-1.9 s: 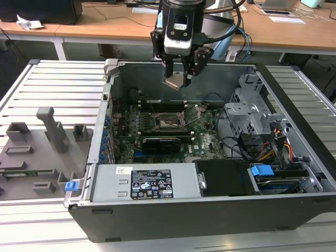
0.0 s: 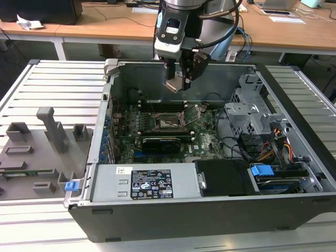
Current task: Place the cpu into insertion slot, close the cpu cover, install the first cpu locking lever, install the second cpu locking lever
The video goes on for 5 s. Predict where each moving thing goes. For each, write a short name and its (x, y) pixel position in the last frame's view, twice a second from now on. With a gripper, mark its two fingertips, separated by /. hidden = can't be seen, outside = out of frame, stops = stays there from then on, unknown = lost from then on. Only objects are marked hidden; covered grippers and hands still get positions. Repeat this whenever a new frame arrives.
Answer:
square silver CPU: (176, 83) (175, 85) (174, 86) (173, 88) (173, 90) (172, 92) (172, 93) (172, 94) (172, 96) (172, 97) (172, 99)
gripper: (185, 89)/(172, 80) (183, 92)/(171, 82) (182, 93)/(171, 83) (181, 95)/(170, 85) (180, 97)/(170, 87) (179, 99)/(170, 88) (179, 99)/(170, 89) (178, 101)/(170, 90) (177, 102)/(171, 91) (177, 105)/(172, 93) (176, 106)/(173, 95)

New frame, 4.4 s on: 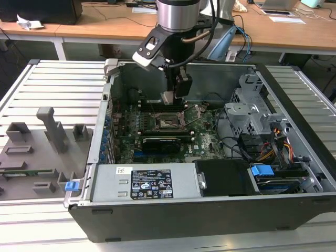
square silver CPU: (172, 97) (172, 99) (172, 100) (171, 101) (171, 103) (171, 105) (170, 107) (170, 109) (169, 111) (169, 113) (168, 114)
gripper: (177, 104)/(172, 93) (176, 106)/(173, 94) (176, 107)/(173, 96) (175, 108)/(172, 97) (174, 109)/(172, 98) (174, 111)/(171, 100) (173, 114)/(171, 103) (173, 117)/(171, 106) (172, 119)/(170, 108) (172, 121)/(170, 110) (171, 122)/(169, 111)

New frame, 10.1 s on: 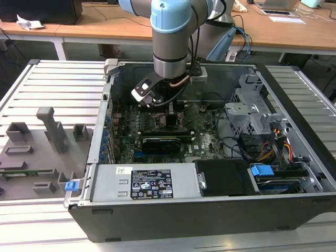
gripper: (170, 129)/(169, 117) (170, 128)/(169, 116) (170, 128)/(169, 116) (170, 127)/(169, 115) (170, 127)/(169, 115) (171, 127)/(169, 115) (170, 125)/(170, 115) (170, 123)/(170, 117) (170, 119)/(170, 119) stops

